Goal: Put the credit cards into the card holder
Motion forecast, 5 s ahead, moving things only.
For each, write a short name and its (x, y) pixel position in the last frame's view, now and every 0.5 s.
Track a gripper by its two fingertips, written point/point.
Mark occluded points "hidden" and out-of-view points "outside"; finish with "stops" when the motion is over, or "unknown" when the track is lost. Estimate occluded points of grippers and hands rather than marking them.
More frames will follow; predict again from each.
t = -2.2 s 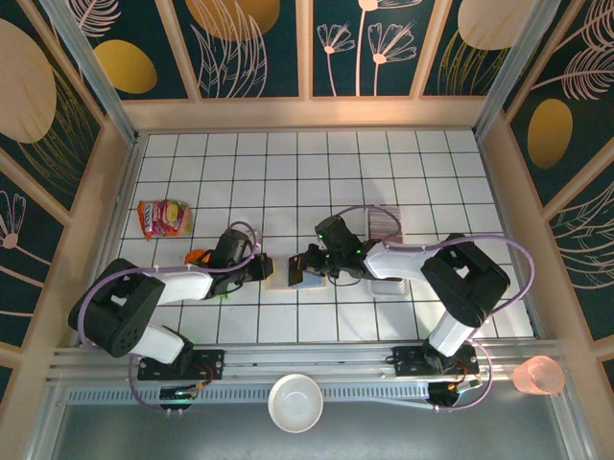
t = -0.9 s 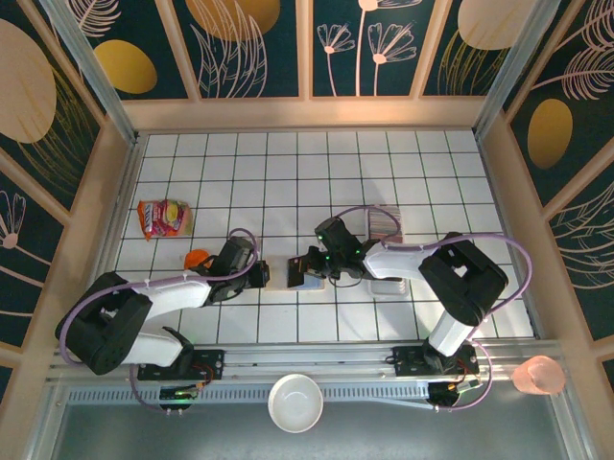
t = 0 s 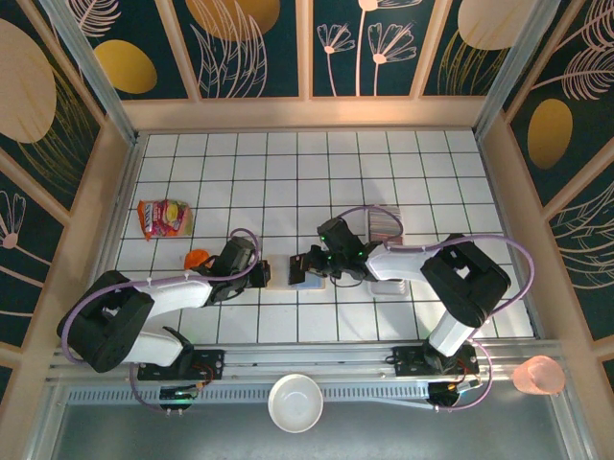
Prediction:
robot's left gripper: (267, 271)/(267, 271) (267, 271)/(267, 271) (264, 271)/(271, 271) (249, 270)/(263, 269) (254, 271)/(259, 270) (258, 269)/(260, 269) (253, 269)/(264, 268) (246, 271)/(260, 270) (245, 270)/(254, 270) (246, 270)/(253, 270) (251, 268)/(253, 268)

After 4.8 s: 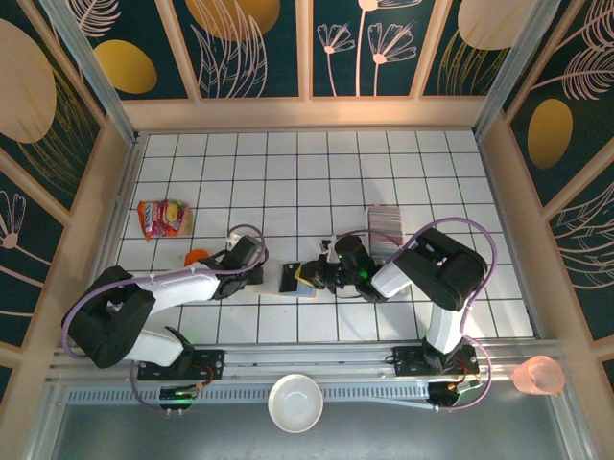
beige card holder with clear sleeves: (287, 278) (286, 278) (284, 279) (282, 280) (286, 279) (295, 277) (301, 278) stops
robot's left gripper: (249, 269)/(253, 269) (252, 268)/(253, 268) (253, 268)/(253, 268) (253, 268)/(253, 268) (253, 268)/(253, 268) (255, 268)/(255, 268) (271, 279)/(275, 279) (271, 280)/(274, 280) (272, 280)/(275, 279) (272, 279)/(275, 279) (268, 275)/(275, 274)
robot's right gripper: (297, 275)/(297, 275) (294, 272)/(294, 272) (292, 275)/(292, 275) (286, 275)/(286, 275) (282, 267)/(291, 272) (295, 265)/(305, 268) (310, 266)/(310, 266) (313, 272)/(313, 272) (304, 276)/(304, 276) (302, 276)/(303, 276) (321, 283)/(330, 283)

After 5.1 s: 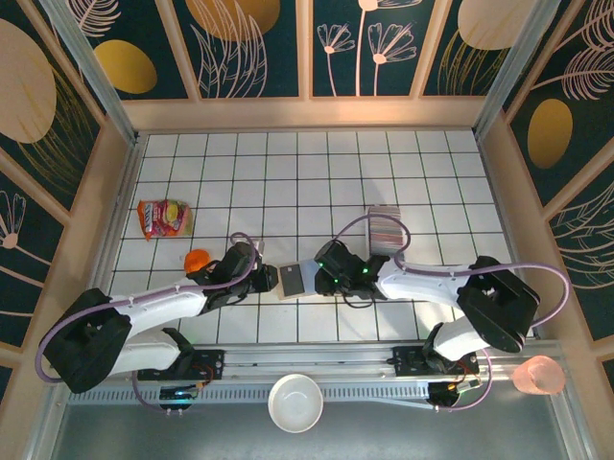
robot's left gripper: (269, 276)/(275, 275) (274, 280)/(279, 279) (274, 282)/(279, 282) (275, 282)/(279, 282) (274, 281)/(278, 281) (272, 281)/(277, 280) (261, 271)/(268, 270) (253, 269)/(265, 266) (261, 273)/(272, 271) (264, 274)/(274, 273) (265, 279)/(273, 279)
robot's right gripper: (321, 283)/(330, 284) (318, 284)/(327, 285) (315, 285)/(324, 286) (312, 283)/(319, 284) (316, 276)/(316, 276) (308, 282)/(308, 282) (288, 292)/(289, 292) (281, 275)/(295, 272) (338, 261)/(352, 229) (391, 283)/(389, 259) (386, 273)/(384, 255)

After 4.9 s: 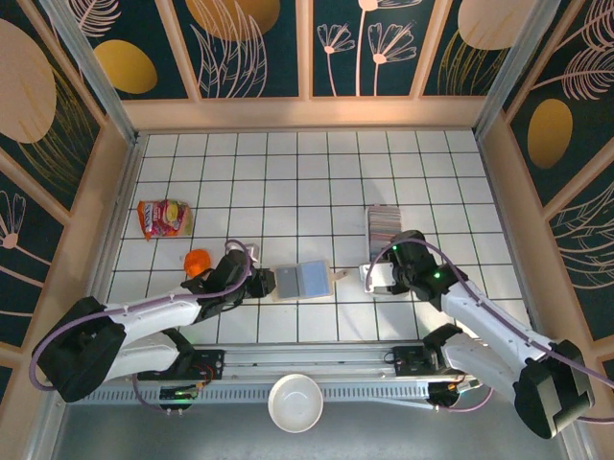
black credit card: hidden hidden hidden hidden hidden hidden hidden hidden (323, 246) (316, 258) (307, 274)
robot's left gripper: (264, 279)/(273, 279) (267, 279)/(274, 279) (267, 279)/(274, 279) (268, 280)/(273, 279) (269, 280)/(274, 280) (270, 281)/(274, 281) (270, 281)/(274, 281) (270, 281)/(274, 281) (270, 278)/(273, 278) (274, 281)/(274, 281) (276, 282)/(276, 282)
robot's right gripper: (387, 275)/(385, 256) (386, 277)/(383, 258) (385, 273)/(383, 259) (386, 270)/(385, 263) (387, 269)/(386, 263) (388, 267)/(388, 263) (389, 266)/(389, 264) (387, 256)/(387, 256) (352, 233)/(352, 232) (320, 268)/(321, 268) (311, 272)/(312, 272)

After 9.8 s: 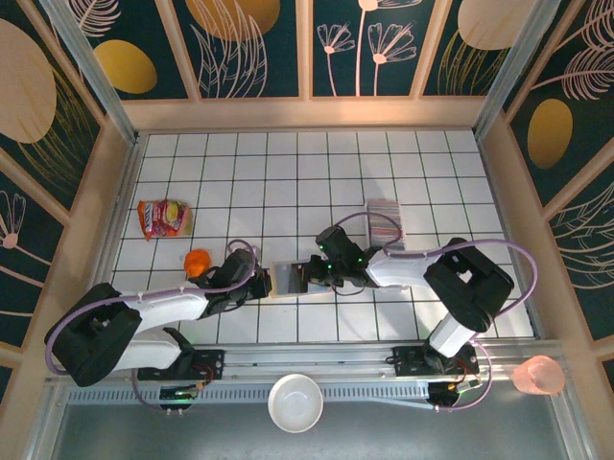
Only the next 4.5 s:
black credit card: (286, 280) (286, 279) (286, 279) (286, 279) (289, 280) (291, 282) (294, 281) stops
beige card holder with clear sleeves: (301, 277) (301, 277) (301, 277) (302, 277) (304, 278) (306, 280) (308, 280) stops
robot's left gripper: (269, 283)/(269, 283) (269, 283)/(269, 283) (269, 283)/(269, 283) (269, 283)/(269, 283) (269, 283)/(269, 283) (269, 283)/(269, 283) (270, 280)/(270, 280) (276, 283)/(281, 282) (282, 284)/(285, 283) (282, 283)/(284, 283)

